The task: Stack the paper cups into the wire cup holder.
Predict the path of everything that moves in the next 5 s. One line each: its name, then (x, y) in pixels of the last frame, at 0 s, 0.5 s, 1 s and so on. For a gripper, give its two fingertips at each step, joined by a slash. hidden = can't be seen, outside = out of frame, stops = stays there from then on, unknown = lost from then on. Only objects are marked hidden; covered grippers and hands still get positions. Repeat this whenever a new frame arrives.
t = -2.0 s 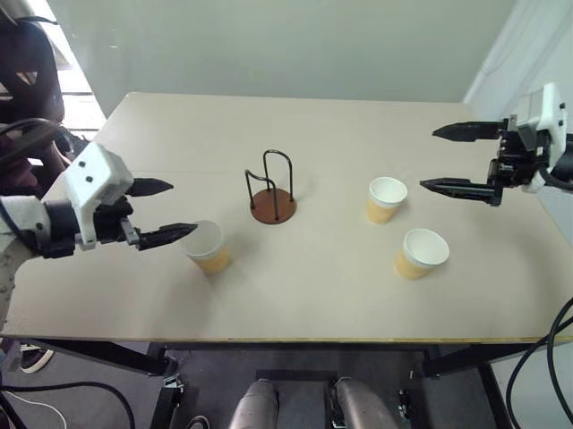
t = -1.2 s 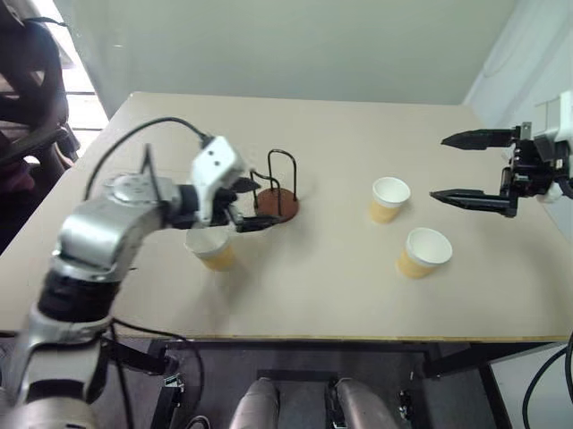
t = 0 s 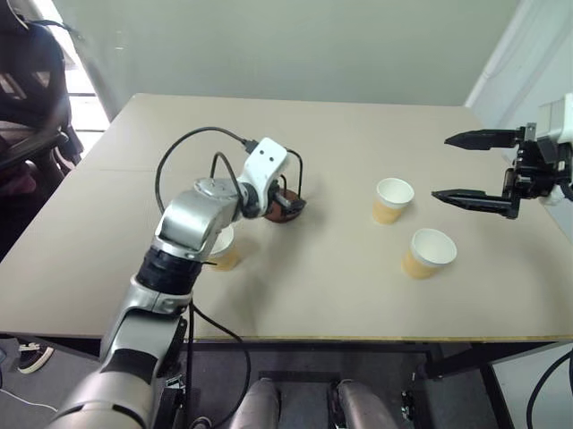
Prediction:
wire cup holder with wooden base: (281, 190) (282, 189) (286, 189) (293, 221) (299, 261) (306, 289) (312, 291) (319, 292) stops
left gripper: (279, 178)/(306, 203) (282, 177)/(307, 201) (294, 181)/(306, 190) (298, 221)/(301, 226) (298, 264)/(298, 271) (302, 294)/(301, 301) (308, 297)/(306, 304) (314, 299)/(312, 307) (314, 299)/(310, 315) (313, 296)/(306, 323) (295, 278)/(284, 320)
right gripper: (444, 142)/(432, 193) (444, 145)/(431, 195) (449, 143)/(435, 194) (454, 141)/(438, 194) (456, 141)/(440, 193) (446, 163)/(438, 218) (436, 184)/(434, 244) (426, 206)/(431, 269) (424, 204)/(428, 265) (424, 201)/(426, 263) (426, 211)/(429, 268)

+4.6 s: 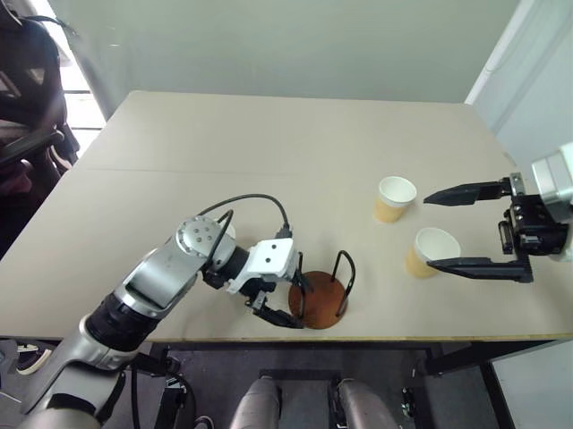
wire cup holder with wooden base: (320, 292) (320, 292) (319, 292) (316, 291) (316, 291) (312, 292) (309, 294) stops
orange and white paper cup: (432, 252) (431, 252) (430, 251) (427, 250) (426, 250) (419, 208) (369, 199) (322, 243) (318, 255) (317, 258) (314, 264)
orange and white paper cup: (395, 198) (394, 198) (392, 198) (389, 198) (389, 198) (384, 197) stops
orange and white paper cup: (218, 246) (217, 246) (215, 246) (210, 247) (209, 248) (205, 248) (201, 248) stops
left gripper: (313, 291)/(304, 327) (290, 274)/(279, 318) (265, 253)/(253, 304) (232, 213)/(231, 273) (225, 198)/(228, 263) (193, 212)/(199, 268) (191, 216)/(197, 270) (198, 217)/(203, 272) stops
right gripper: (423, 201)/(426, 263) (427, 214)/(430, 270) (428, 227)/(431, 277) (416, 242)/(421, 285) (418, 250)/(416, 270) (432, 212)/(416, 228) (394, 203)/(372, 224) (338, 248)/(325, 267) (331, 260)/(319, 279) (327, 254)/(320, 286) (315, 236)/(325, 302)

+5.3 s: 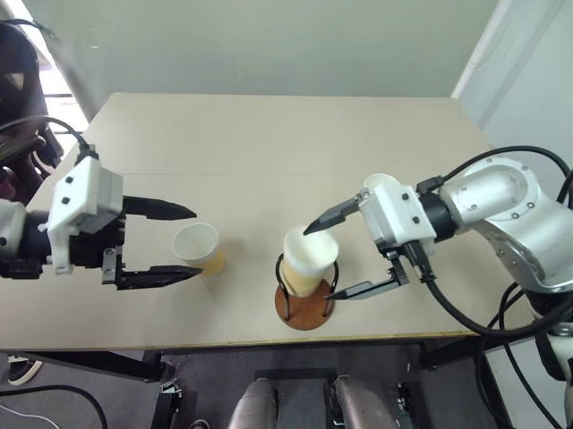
wire cup holder with wooden base: (306, 294) (307, 292) (298, 294) (300, 292) (298, 292) (296, 292) stops
orange and white paper cup: (309, 260) (308, 288) (299, 289) (300, 288) (298, 288) (296, 288) stops
orange and white paper cup: (381, 197) (381, 197) (374, 194) (374, 193) (365, 188) (356, 183) (335, 209) (313, 242) (308, 251) (295, 273) (292, 279)
orange and white paper cup: (199, 248) (200, 248) (190, 251) (193, 250) (191, 250) (188, 251) stops
left gripper: (197, 215)/(203, 271) (199, 217)/(204, 273) (193, 221)/(199, 276) (191, 223)/(199, 278) (195, 222)/(202, 276) (200, 220)/(205, 274) (205, 218)/(209, 271) (206, 224)/(208, 277) (204, 227)/(207, 279) stops
right gripper: (304, 233)/(324, 298) (355, 144)/(358, 199) (391, 177)/(390, 214) (377, 175)/(378, 212) (377, 177)/(372, 210) (378, 179)/(366, 209) (358, 212)/(347, 237) (332, 249)/(326, 269) (326, 259)/(319, 278) (307, 262)/(332, 292) (296, 229)/(336, 277)

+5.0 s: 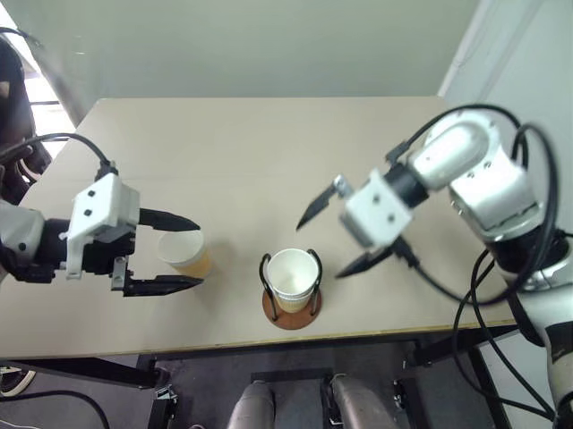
wire cup holder with wooden base: (292, 292) (295, 295) (295, 295) (295, 295) (297, 295) (302, 294) (310, 297) (317, 303) stops
orange and white paper cup: (292, 289) (295, 291) (295, 291) (296, 291) (298, 291) (303, 290) (311, 293) (319, 298) stops
orange and white paper cup: (292, 279) (295, 282) (295, 282) (297, 282) (299, 282) (304, 280) (312, 284) (321, 289) stops
orange and white paper cup: (185, 252) (188, 253) (188, 253) (189, 252) (193, 247) (228, 207) (299, 168) (319, 219) (321, 245) (315, 253) (318, 266)
left gripper: (201, 228)/(204, 281) (186, 230)/(188, 276) (180, 240)/(179, 285) (196, 248)/(194, 277) (200, 248)/(203, 265) (226, 212)/(236, 226) (288, 173)/(298, 194) (306, 226)/(308, 245) (308, 255)/(305, 270) (302, 265)/(298, 278) (314, 270)/(295, 283)
right gripper: (296, 229)/(336, 277) (454, 139)/(456, 201) (449, 147)/(445, 208) (455, 149)/(448, 211) (459, 153)/(449, 215) (471, 154)/(458, 217) (490, 155)/(470, 219) (493, 187)/(477, 258) (445, 246)/(439, 334) (432, 253)/(430, 340) (434, 253)/(431, 337)

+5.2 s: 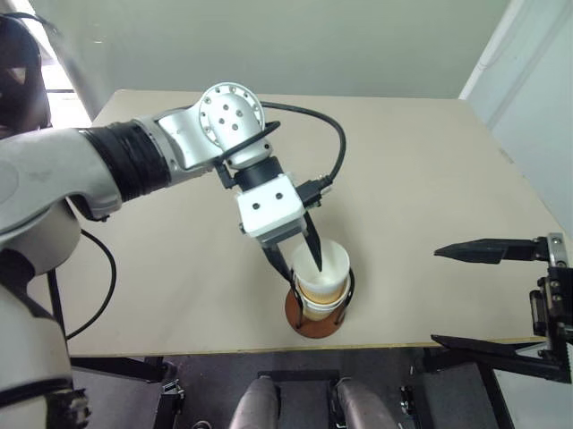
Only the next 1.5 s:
orange and white paper cup: (320, 297) (320, 296) (316, 297) (308, 294)
orange and white paper cup: (321, 289) (321, 288) (317, 289) (309, 286)
orange and white paper cup: (321, 272) (322, 281) (318, 282) (309, 279)
left gripper: (321, 272)/(294, 284) (346, 243)/(293, 273) (252, 207)/(236, 246) (166, 202)/(181, 240)
right gripper: (434, 253)/(431, 336) (440, 243)/(433, 324) (472, 209)/(458, 268) (485, 178)/(466, 223)

